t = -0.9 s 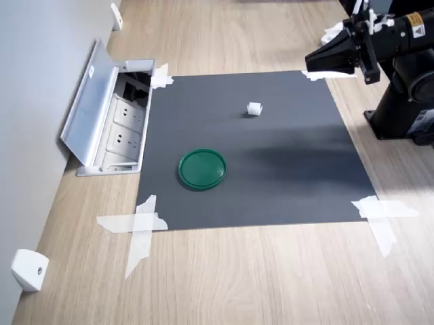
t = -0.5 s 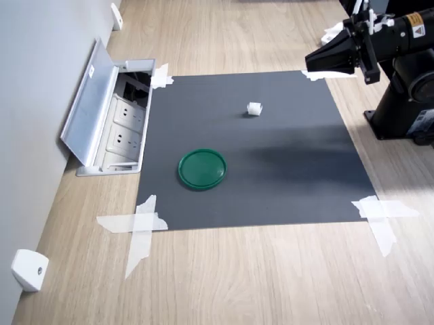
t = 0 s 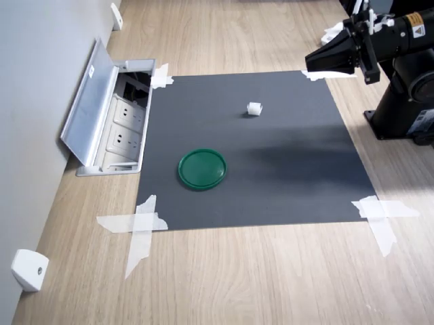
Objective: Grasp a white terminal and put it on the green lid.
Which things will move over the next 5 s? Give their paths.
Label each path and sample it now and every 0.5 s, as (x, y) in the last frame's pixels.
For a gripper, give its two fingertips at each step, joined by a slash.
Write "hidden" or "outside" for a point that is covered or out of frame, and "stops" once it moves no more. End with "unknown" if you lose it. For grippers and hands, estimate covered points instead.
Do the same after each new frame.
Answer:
white terminal block: (254, 109) (254, 109) (254, 109) (254, 109) (254, 109) (254, 109) (254, 109) (254, 109) (254, 109) (252, 110) (207, 133)
black robot gripper: (308, 68)/(306, 60) (308, 68)/(306, 60) (309, 64)/(307, 56) (300, 60)/(296, 53) (297, 72)/(292, 68) (284, 86)/(279, 78) (272, 100)/(265, 88) (259, 114)/(252, 97) (257, 118)/(253, 108) (250, 117)/(248, 108) (206, 139)/(202, 132)

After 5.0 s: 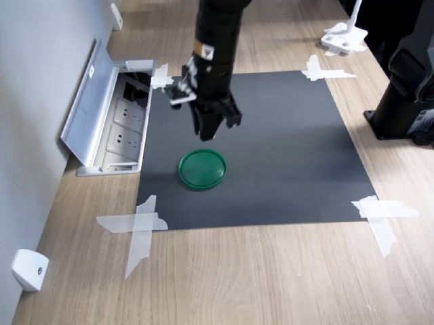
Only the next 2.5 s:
white terminal block: (207, 133) (204, 147) (201, 158) stops
black robot gripper: (206, 139)/(202, 132) (204, 153)/(196, 140) (200, 151)/(189, 136) (183, 89)/(178, 80) (215, 34)/(212, 26) (280, 32)/(278, 23)

